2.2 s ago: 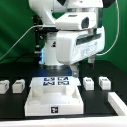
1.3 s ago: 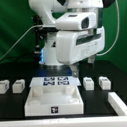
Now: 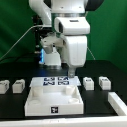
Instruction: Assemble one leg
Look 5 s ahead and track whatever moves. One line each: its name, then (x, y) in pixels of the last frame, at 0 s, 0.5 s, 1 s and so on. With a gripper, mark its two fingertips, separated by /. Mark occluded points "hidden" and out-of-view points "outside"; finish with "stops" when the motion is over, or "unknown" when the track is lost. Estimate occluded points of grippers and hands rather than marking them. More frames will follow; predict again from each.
white square tabletop: (54, 100) (54, 100) (54, 100) (54, 100) (54, 100) (54, 101) (55, 102) (61, 104) (75, 108) (84, 109) (88, 109)
gripper: (71, 77)/(65, 69) (64, 79)/(61, 72) (61, 81)/(59, 73) (53, 94)/(53, 85) (53, 95)/(53, 87) (53, 92)/(53, 90) (53, 92)/(53, 91) (55, 93)/(55, 92) (72, 98)/(72, 97) (80, 99)/(80, 98) (84, 99)/(84, 98)

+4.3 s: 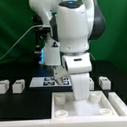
white square tabletop: (83, 109) (86, 109) (89, 109) stops
gripper: (78, 100)/(77, 99) (84, 99)/(83, 98) (84, 100)/(83, 97) (85, 103)/(82, 94) (85, 104)/(82, 93) (89, 95)/(89, 86) (101, 90)/(114, 83) (102, 84)/(120, 81) (102, 81)/(119, 77) (101, 81)/(118, 79) (101, 83)/(118, 80)

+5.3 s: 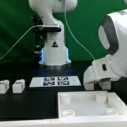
white table leg with tags: (105, 83) (105, 83) (105, 83) (105, 82) (107, 74) (108, 67) (104, 67) (103, 67) (100, 70) (99, 74) (104, 84)
gripper: (99, 83)/(116, 80) (100, 83)/(113, 81) (103, 83)/(110, 82) (103, 83)/(110, 82) (103, 73)/(111, 71) (103, 63)/(112, 61) (101, 63)/(110, 61) (98, 62)/(107, 60) (95, 62)/(105, 61) (94, 64)/(104, 63) (98, 78)/(109, 76)

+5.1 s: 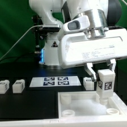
white table leg with tags: (106, 86) (113, 90) (115, 93) (114, 95) (115, 98) stops
gripper: (99, 80)/(109, 78) (105, 84)/(115, 82) (109, 88)/(119, 86) (107, 90)/(117, 87) (108, 93)/(118, 91) (105, 94)/(121, 91) (102, 95)/(124, 90) (102, 95)/(124, 90) (105, 89)/(126, 82) (108, 91)/outside (105, 91)/outside

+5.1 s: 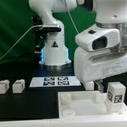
white table leg with tags: (115, 98) (115, 98) (115, 98) (114, 98) (115, 97) (114, 98) (114, 99) (114, 99) (112, 99) (112, 99) (113, 99)
gripper: (106, 92)/outside (105, 96)/outside (110, 94)/(122, 92) (109, 94)/(121, 95) (114, 92)/(121, 94) (119, 91)/(124, 95) (110, 90)/outside (103, 95)/outside (108, 95)/(121, 95) (110, 95)/(119, 97) (118, 95)/(121, 98)

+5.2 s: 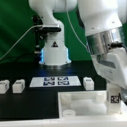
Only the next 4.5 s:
gripper: (116, 94)/(125, 99) (108, 95)/outside (101, 98)/outside (108, 97)/(120, 96) (110, 96)/(119, 98) (114, 96)/(120, 99) (104, 96)/(126, 99) (103, 99)/outside (107, 99)/(124, 98) (110, 99)/(119, 101)

